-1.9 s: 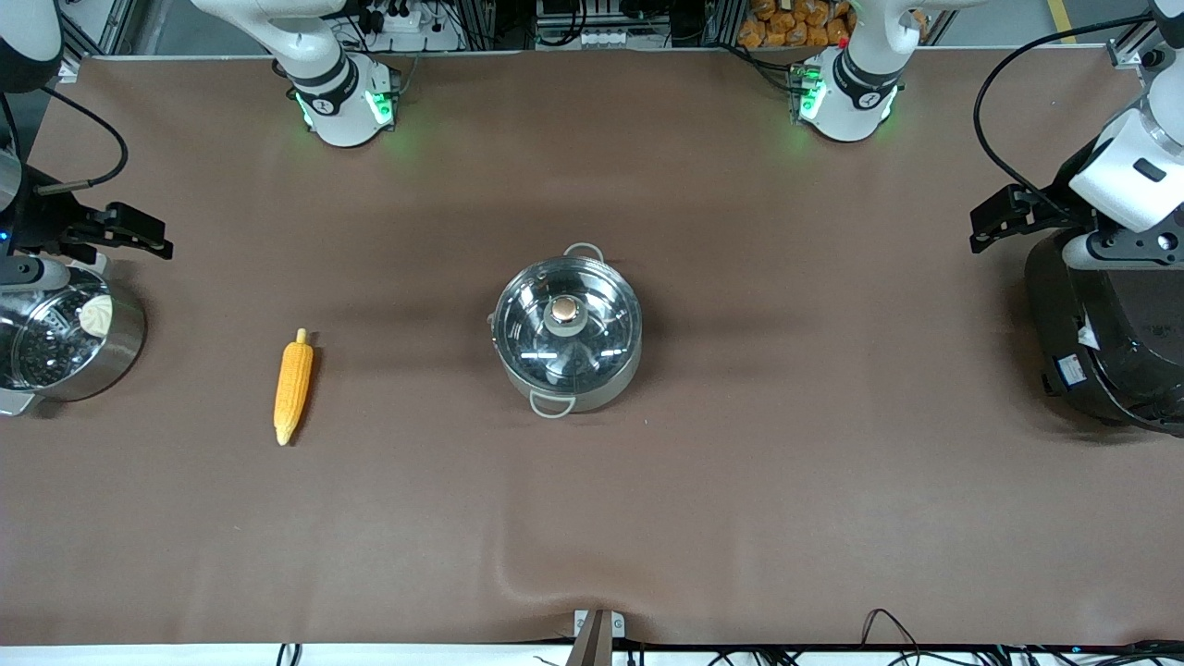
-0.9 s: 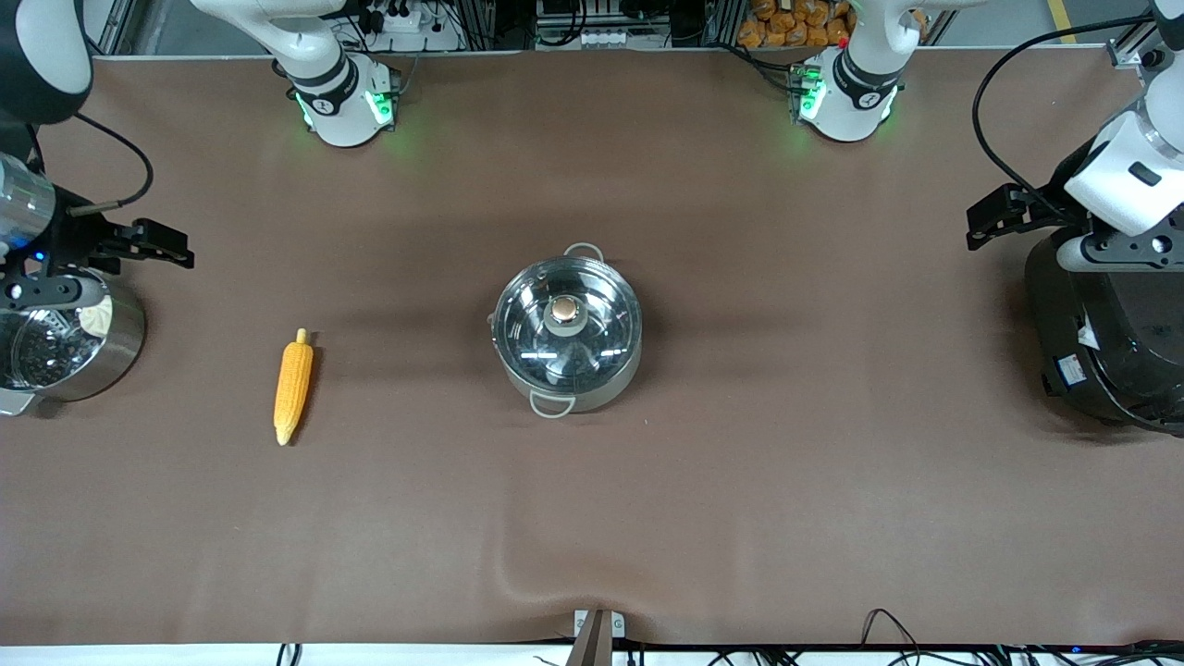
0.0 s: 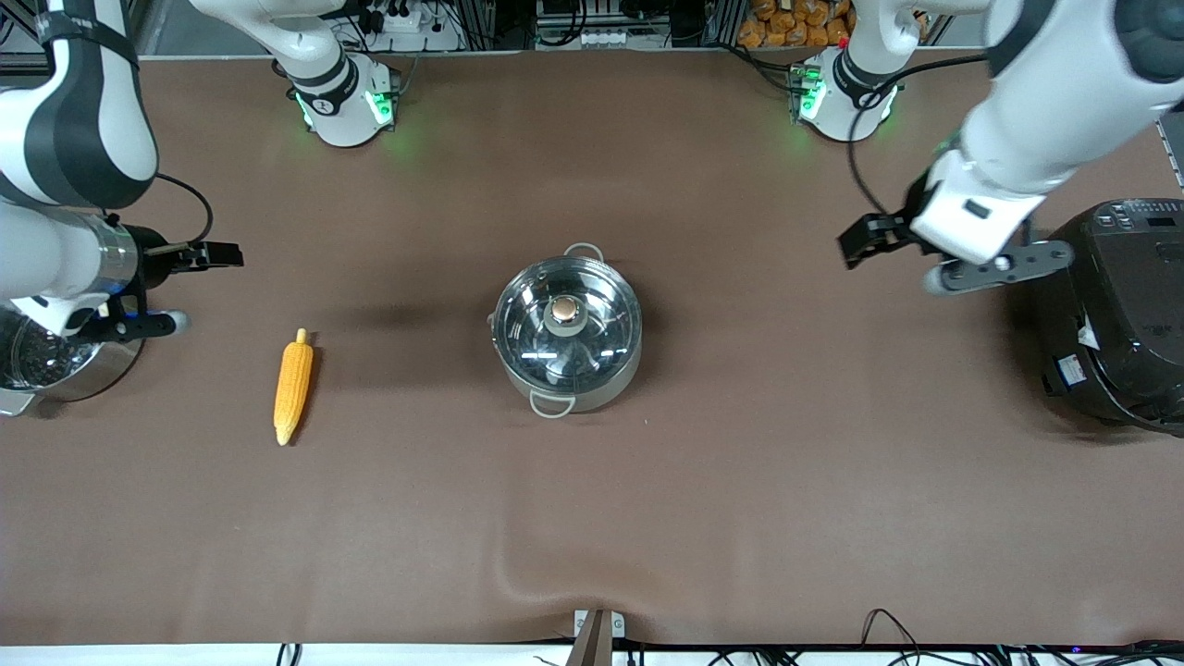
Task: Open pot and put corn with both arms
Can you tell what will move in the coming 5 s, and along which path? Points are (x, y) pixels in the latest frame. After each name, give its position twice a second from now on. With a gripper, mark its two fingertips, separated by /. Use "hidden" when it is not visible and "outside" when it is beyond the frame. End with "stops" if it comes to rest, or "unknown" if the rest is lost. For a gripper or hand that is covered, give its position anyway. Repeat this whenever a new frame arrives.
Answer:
robot's left gripper: (848, 263)/(916, 249) (742, 282)/(805, 260) (651, 292)/(709, 266) (577, 317)/(625, 284) (556, 338)/(598, 303) (548, 332)/(589, 301) (549, 335)/(585, 306) (545, 329)/(577, 305) stops
robot's right gripper: (178, 265)/(238, 258) (189, 304)/(247, 298) (225, 354)/(279, 349) (251, 380)/(301, 373) (260, 381)/(308, 376) (264, 378)/(310, 374) (281, 378)/(303, 376) (280, 383)/(298, 381) stops

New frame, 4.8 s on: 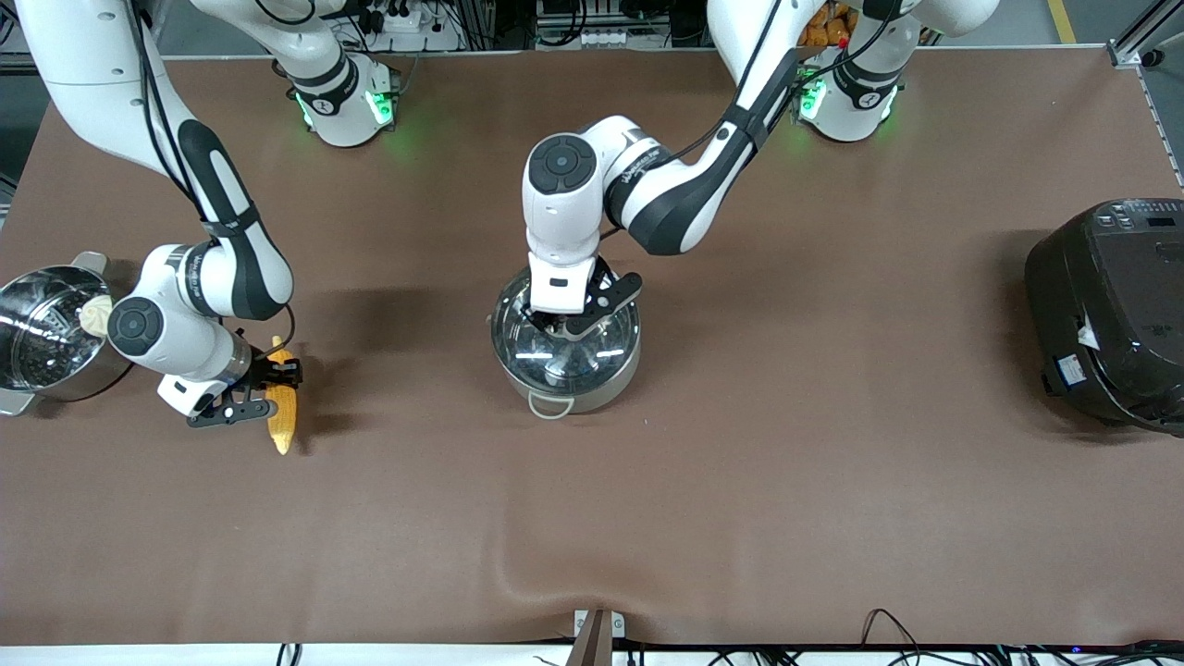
yellow corn cob: (281, 396) (281, 396) (283, 387) (321, 374) (414, 359) (503, 345) (545, 340) (574, 337) (573, 332) stops
glass pot lid with knob: (564, 320) (590, 299) (724, 289) (802, 301) (802, 311) (813, 319) (821, 323) stops
robot's left gripper: (551, 326)/(574, 309) (574, 295)/(599, 275) (713, 288)/(738, 268) (799, 303)/(823, 286) (795, 313)/(815, 298) (812, 319)/(831, 305) (817, 328)/(835, 313) (826, 330)/(844, 316) (824, 333)/(846, 315) (820, 353)/(854, 326) (830, 360)/(870, 331)
robot's right gripper: (274, 387)/(293, 383) (274, 387)/(292, 384) (275, 377)/(294, 373) (311, 364)/(330, 358) (400, 350)/(419, 341) (488, 321)/(506, 311) (528, 317)/(545, 306) (549, 319)/(566, 307) (517, 337)/(563, 310) (344, 377)/(400, 359) (202, 360)/(263, 345)

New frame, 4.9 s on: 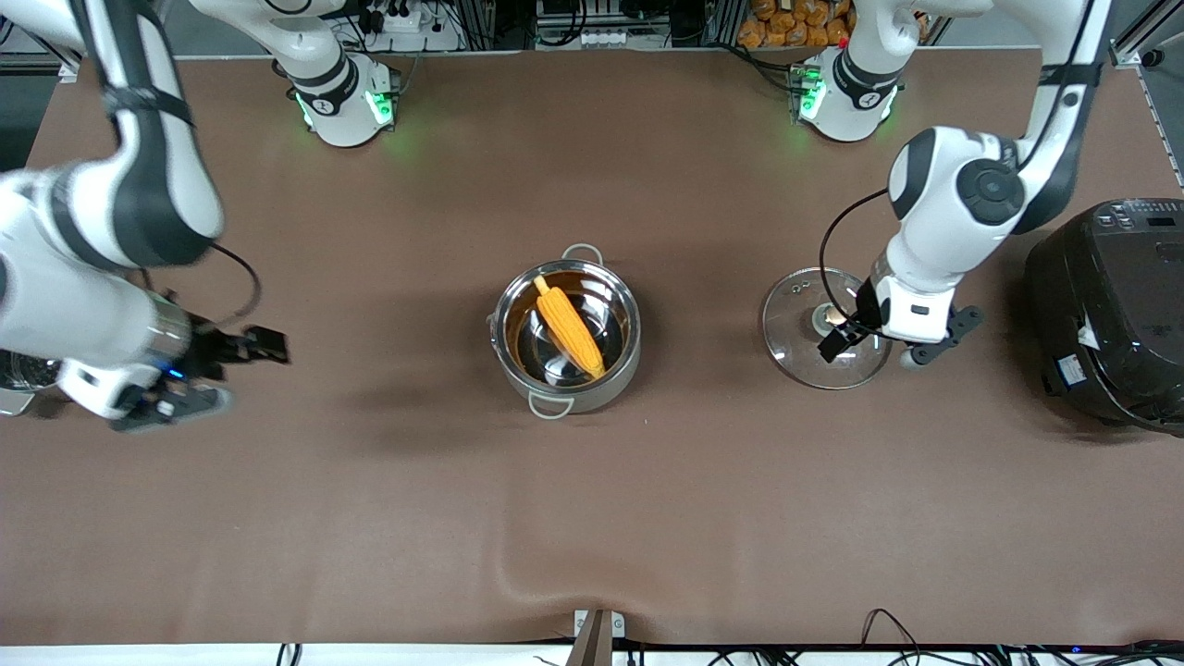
robot's left gripper: (827, 358)/(866, 329) (835, 356)/(886, 331) (853, 345)/(914, 325) (863, 322)/(926, 301) (860, 312)/(925, 291) (858, 310)/(922, 290) (858, 310)/(922, 290) (858, 310)/(923, 290) (872, 294)/(940, 275) (937, 261)/(1015, 251) (999, 263)/(1082, 260)
robot's right gripper: (227, 374)/(286, 358) (135, 294)/(202, 286) (110, 263)/(179, 259) (102, 259)/(172, 256) (83, 251)/(153, 249) (82, 246)/(153, 245) (83, 245)/(155, 243) (85, 245)/(156, 242) (86, 244)/(157, 241) (69, 243)/(142, 241) (67, 243)/(140, 241)

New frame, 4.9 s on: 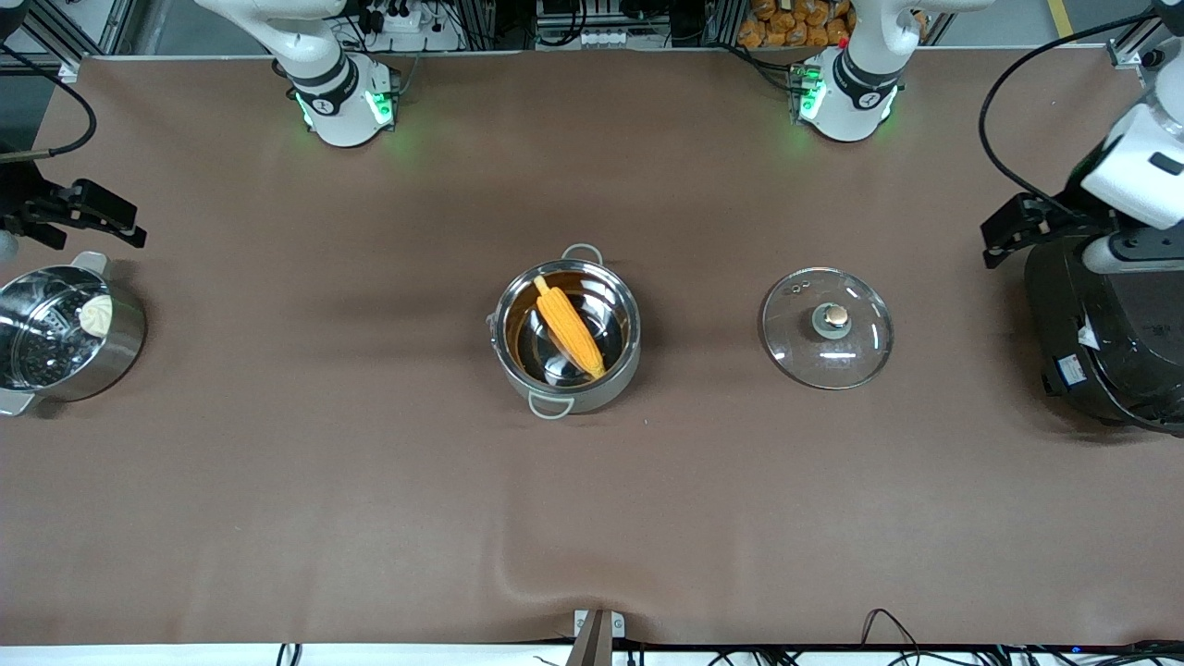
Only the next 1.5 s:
robot's left gripper: (991, 263)/(1073, 259) (996, 255)/(1078, 254) (995, 239)/(1075, 238) (1000, 234)/(1081, 233)

